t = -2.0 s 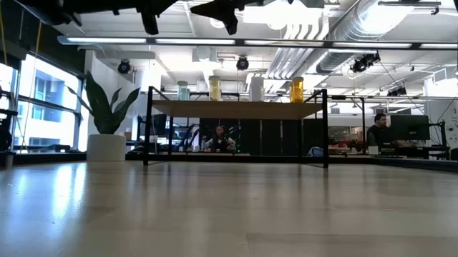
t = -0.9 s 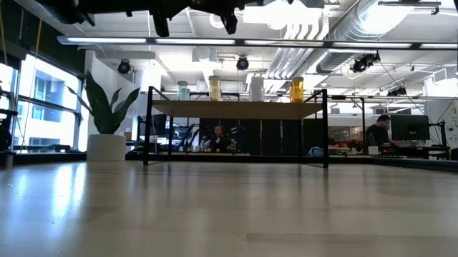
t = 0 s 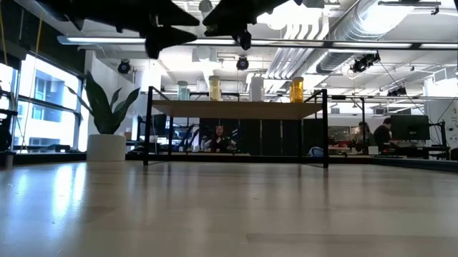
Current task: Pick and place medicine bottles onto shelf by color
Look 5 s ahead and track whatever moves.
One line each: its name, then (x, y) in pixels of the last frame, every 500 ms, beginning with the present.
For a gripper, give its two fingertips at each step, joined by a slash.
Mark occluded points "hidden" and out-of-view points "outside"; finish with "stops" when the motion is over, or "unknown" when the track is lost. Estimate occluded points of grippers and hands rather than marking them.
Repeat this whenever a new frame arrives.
clear teal medicine bottle: (208, 14) (214, 32) (208, 32) (196, 32) (181, 21) (184, 21) (184, 21) (183, 19) (180, 19) (176, 34) (171, 52)
robot's left gripper: (198, 36)/(201, 23) (183, 22)/(184, 8) (180, 14)/outside (162, 18)/outside (166, 23)/(160, 2) (173, 23)/outside (185, 27)/(178, 4) (181, 21)/(176, 3) (181, 19)/(175, 3) (173, 37)/(168, 23) (174, 56)/(171, 46)
robot's right gripper: (205, 26)/(206, 33) (214, 43)/(215, 49) (207, 39)/(209, 48) (197, 40)/(201, 51) (179, 28)/(183, 41) (181, 29)/(185, 42) (182, 27)/(186, 40) (181, 25)/(185, 39) (179, 25)/(184, 39) (184, 31)/(194, 56) (202, 37)/(211, 57)

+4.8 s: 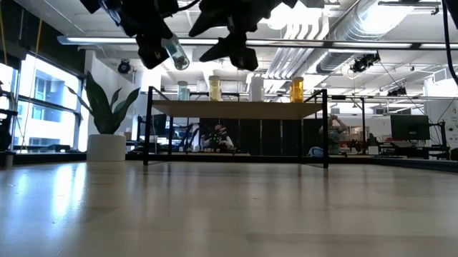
clear teal medicine bottle: (174, 51) (168, 54) (166, 59) (173, 68) (177, 81) (177, 87) stops
robot's left gripper: (175, 50)/(171, 39) (171, 62)/(170, 56) (163, 45)/(165, 42) (172, 61)/(174, 59) (178, 78)/(181, 76) (176, 80)/(179, 79) (176, 81)/(179, 79) (175, 81)/(180, 79) (183, 65)/(189, 62) (175, 18)/(179, 11) (156, 12)/(158, 1)
robot's right gripper: (192, 38)/(202, 60) (213, 30)/(219, 48) (230, 38)/(235, 52) (238, 50)/(243, 61) (243, 54)/(247, 65) (244, 55)/(248, 65) (244, 55)/(248, 66) (244, 55)/(249, 66) (245, 55)/(249, 66) (241, 51)/(245, 62) (207, 3)/(211, 19)

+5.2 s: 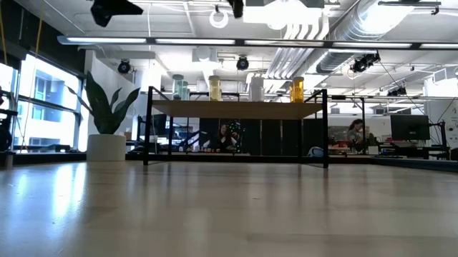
robot's left gripper: (145, 12)/outside (119, 27)/(111, 10) (119, 55)/(109, 41) (119, 87)/(113, 75) stops
robot's right gripper: outside outside outside outside outside/(323, 7) (336, 38)/(336, 52) (341, 70)/(342, 82) (345, 91)/(347, 102) (349, 102)/(351, 112) stops

